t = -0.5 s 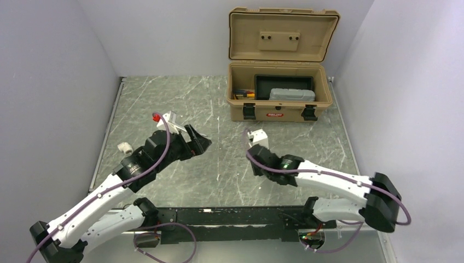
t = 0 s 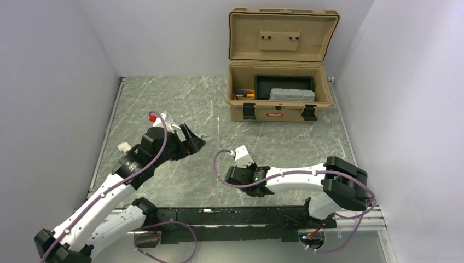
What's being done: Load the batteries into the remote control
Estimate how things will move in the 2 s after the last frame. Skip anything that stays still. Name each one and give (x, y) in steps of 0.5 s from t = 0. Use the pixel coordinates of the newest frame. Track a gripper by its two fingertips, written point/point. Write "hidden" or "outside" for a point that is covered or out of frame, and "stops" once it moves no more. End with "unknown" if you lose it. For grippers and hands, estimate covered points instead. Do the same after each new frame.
robot's left gripper: (187, 148)/(204, 142) (188, 150)/(205, 144) (182, 153)/(199, 145) (178, 153)/(195, 144) (175, 155)/(192, 147)
robot's right gripper: (251, 174)/(255, 172) (244, 180)/(253, 175) (232, 176)/(248, 168) (259, 151)/(279, 150) (271, 155)/(289, 157)

